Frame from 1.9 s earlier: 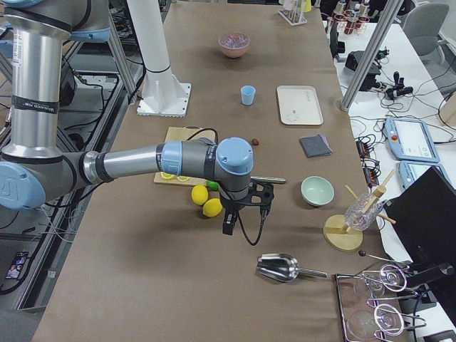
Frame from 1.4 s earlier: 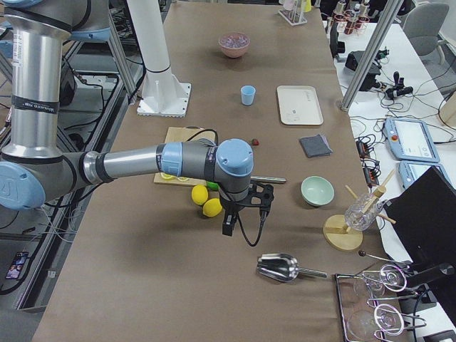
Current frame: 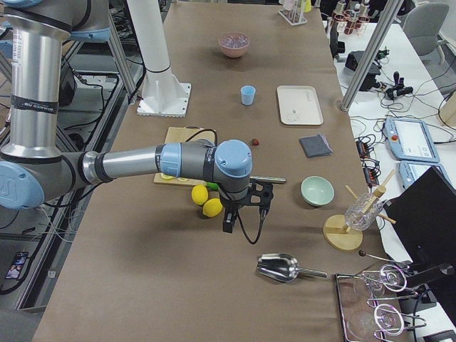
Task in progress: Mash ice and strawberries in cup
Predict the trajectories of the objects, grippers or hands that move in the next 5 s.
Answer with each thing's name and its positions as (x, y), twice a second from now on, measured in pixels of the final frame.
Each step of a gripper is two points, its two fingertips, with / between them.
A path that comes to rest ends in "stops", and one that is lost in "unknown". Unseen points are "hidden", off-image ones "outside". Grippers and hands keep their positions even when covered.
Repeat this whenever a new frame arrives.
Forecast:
robot's left gripper: outside outside outside outside outside/(261, 5) (263, 7)/(259, 14) (254, 18)/(251, 26) (242, 27)/(238, 34) (238, 34)/(234, 40) (240, 38)/(236, 45) (241, 41)/(237, 47)

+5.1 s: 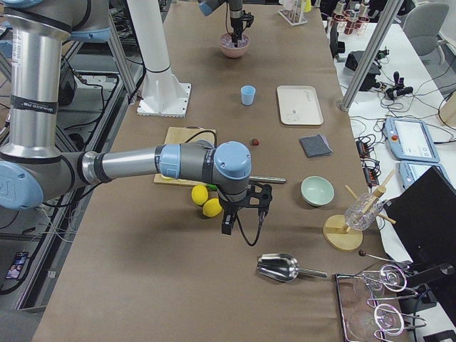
clear ice cube: (234, 46) (234, 46) (234, 46) (234, 46) (234, 46) (238, 44) (242, 41) (246, 40) (243, 49) (241, 58) (239, 67)
robot's left gripper: (241, 41)/(237, 47) (239, 43)/(236, 48) (237, 44)/(234, 50) (237, 46)/(234, 50) (236, 47)/(235, 49) (239, 40)/(238, 42) (245, 35)/(244, 37) (247, 45)/(246, 46) (244, 56)/(242, 57) (239, 64)/(237, 65) (239, 74)/(237, 76)

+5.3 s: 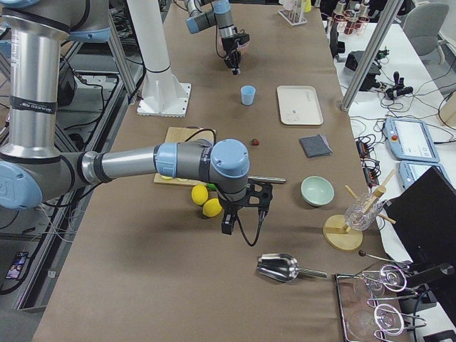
clear ice cube: (238, 71) (245, 82) (247, 85) (247, 88) (248, 90) hidden hidden hidden hidden hidden hidden
robot's left gripper: (241, 77)/(239, 78) (246, 84)/(244, 86) (248, 87)/(246, 89) (250, 87)/(249, 89) (252, 87)/(250, 89) (257, 79)/(250, 86) (261, 58)/(254, 64) (265, 35)/(260, 41) (263, 20)/(259, 25) (261, 18)/(256, 24) (260, 17)/(254, 23)
robot's right gripper: (237, 203)/(231, 229) (238, 203)/(232, 229) (238, 203)/(232, 228) (238, 202)/(232, 228) (238, 202)/(232, 228) (239, 202)/(233, 228) (241, 200)/(235, 226) (244, 196)/(240, 222) (249, 190)/(247, 215) (253, 183)/(252, 209) (254, 182)/(253, 207)

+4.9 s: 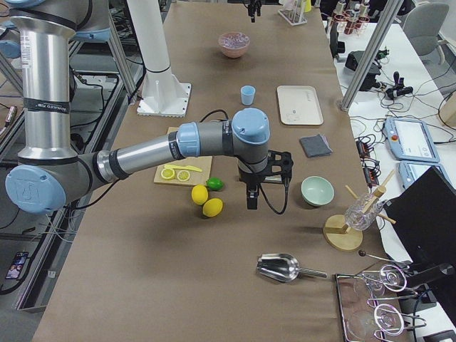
robot's left gripper: (260, 17)/(255, 23) (260, 18)/(254, 24) (262, 19)/(256, 25) (260, 21)/(256, 27) (257, 23)/(256, 30) (249, 30)/(249, 36) (245, 33)/(244, 39) (244, 34)/(243, 40) stops
robot's right gripper: (254, 182)/(253, 206) (254, 182)/(253, 207) (253, 182)/(252, 207) (255, 180)/(253, 204) (255, 178)/(252, 200) stops

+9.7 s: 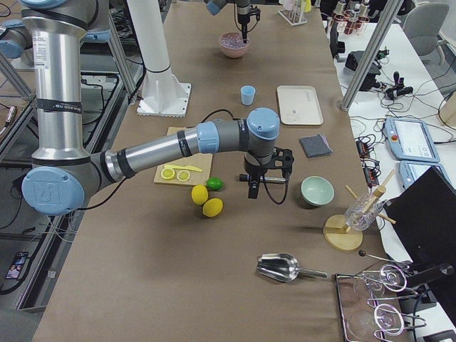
clear ice cube: (244, 42) (245, 41) (246, 39) (246, 44) (248, 55) (249, 65) (248, 75) (250, 82) hidden hidden hidden
robot's left gripper: (247, 39)/(246, 44) (247, 40)/(246, 42) (247, 38)/(247, 41) (246, 31)/(246, 33) (254, 39)/(253, 40) (253, 65)/(251, 67) (248, 79)/(246, 81) (252, 84)/(250, 86) (254, 87)/(252, 89) (253, 77)/(248, 84) (259, 53)/(254, 61)
robot's right gripper: (254, 174)/(252, 196) (254, 173)/(252, 196) (254, 173)/(252, 196) (255, 173)/(253, 195) (255, 172)/(253, 195) (256, 173)/(255, 196) (258, 173)/(257, 195) (261, 172)/(260, 195) (263, 171)/(262, 193) (265, 168)/(264, 190) (266, 163)/(266, 185)

